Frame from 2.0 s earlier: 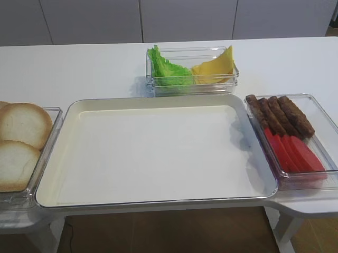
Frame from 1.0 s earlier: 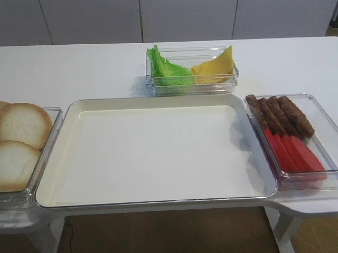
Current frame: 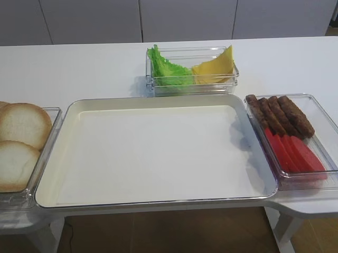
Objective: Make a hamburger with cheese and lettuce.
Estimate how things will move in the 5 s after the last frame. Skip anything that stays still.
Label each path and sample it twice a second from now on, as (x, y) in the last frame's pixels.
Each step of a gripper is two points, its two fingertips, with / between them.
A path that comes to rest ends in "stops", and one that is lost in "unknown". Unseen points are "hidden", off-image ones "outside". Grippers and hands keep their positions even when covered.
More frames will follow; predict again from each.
round bun slice: (1, 121) (1, 121) (1, 121) (1, 121) (1, 121) (1, 121) (1, 114) (10, 95) (25, 67) (97, 76) (131, 104)
robot's left gripper: outside outside outside outside/(5, 115) outside/(3, 118) outside/(2, 119) outside outside outside (90, 59)/(95, 58) (132, 105)/(137, 102)

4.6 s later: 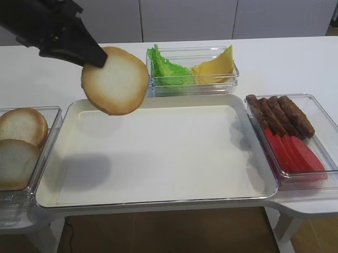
round bun slice: (115, 81) (134, 110) (154, 140) (153, 138) (152, 139) (151, 141) stops
robot's left gripper: (102, 70)/(107, 69) (136, 113)/(141, 110) (144, 130)/(149, 128) (144, 128)/(149, 126) (144, 130)/(148, 129) (140, 131)/(152, 127) (143, 112)/(159, 107) (83, 88)/(102, 92) outside/(12, 69) outside outside

